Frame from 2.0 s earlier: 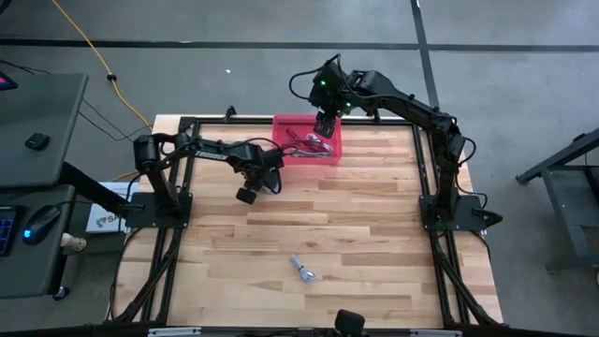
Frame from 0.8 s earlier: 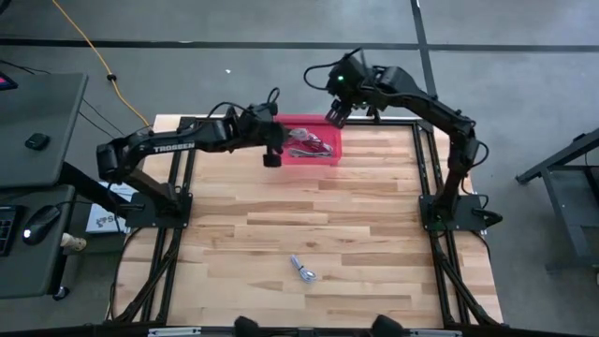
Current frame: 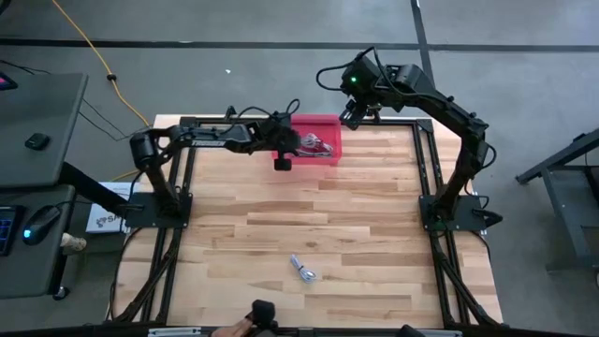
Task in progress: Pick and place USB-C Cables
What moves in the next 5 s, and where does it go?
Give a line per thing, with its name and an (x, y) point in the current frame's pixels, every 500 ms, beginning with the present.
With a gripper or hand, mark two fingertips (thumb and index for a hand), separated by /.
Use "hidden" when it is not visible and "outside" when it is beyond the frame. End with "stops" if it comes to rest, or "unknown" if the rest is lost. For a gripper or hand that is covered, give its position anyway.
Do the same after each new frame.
robot's left gripper: (297, 141)/(297, 142) (296, 139)/(295, 142) (294, 136)/(294, 142) (285, 128)/(285, 135) (265, 130)/(266, 137) (260, 135)/(261, 143) (260, 135)/(261, 143) (258, 133)/(259, 140) (255, 128)/(257, 136) stops
robot's right gripper: (351, 105)/(359, 96) (351, 105)/(359, 96) (350, 107)/(357, 97) (346, 127)/(353, 118) (337, 159)/(344, 151) (337, 192)/(344, 183) (326, 226)/(332, 217) (317, 245)/(323, 237) (298, 255)/(303, 247) (295, 262)/(300, 254) (293, 268)/(299, 260)

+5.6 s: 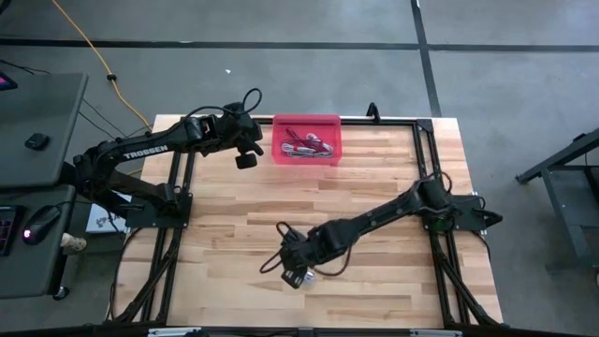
coiled bluish-white USB-C cable: (303, 270) hidden hidden hidden hidden hidden hidden (306, 127) (308, 134) (304, 145) (304, 145)
robot's left gripper: (255, 129)/(256, 136) (255, 129)/(256, 136) (255, 129)/(256, 136) (254, 129)/(256, 136) (252, 131)/(254, 138) (250, 133)/(251, 140) (250, 133)/(251, 140) (253, 132)/(255, 139) (254, 133)/(255, 140) (258, 140)/(260, 147) (261, 163)/(263, 171)
robot's right gripper: (292, 266)/(298, 257) (299, 271)/(305, 263) (299, 270)/(304, 261) (302, 258)/(302, 256) (302, 222)/(303, 221) (308, 163)/(309, 162) (308, 127)/(308, 126) (307, 127)/(308, 126) (307, 134)/(309, 130) (302, 131)/(306, 123) (295, 146)/(297, 136)

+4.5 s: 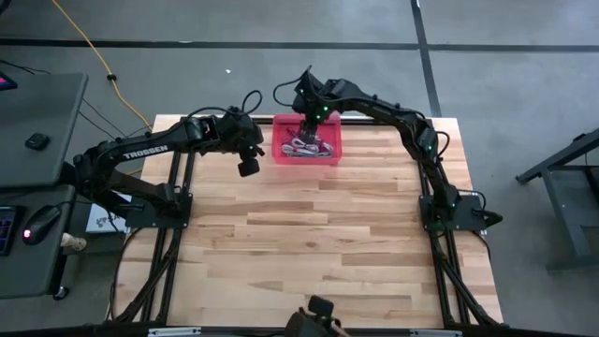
robot's left gripper: (258, 140)/(260, 147) (261, 163)/(263, 171) (245, 176)/(246, 184) (239, 179)/(239, 186) stops
robot's right gripper: (302, 131)/(306, 123) (295, 146)/(297, 136) (306, 161)/(306, 150) (339, 173)/(340, 162) (363, 185)/(365, 175) (370, 188)/(371, 179) stops

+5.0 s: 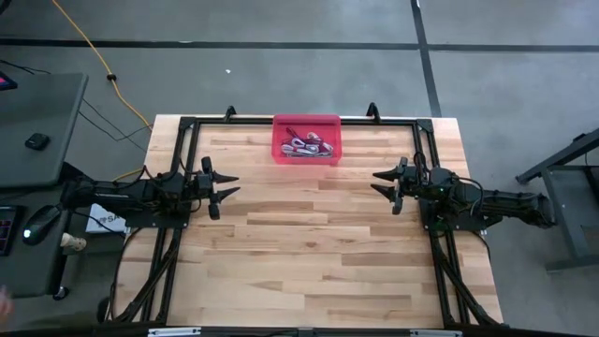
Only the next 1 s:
hand on the right: (0, 301)/(5, 287) (8, 231)/(31, 217) (15, 231)/(35, 215)

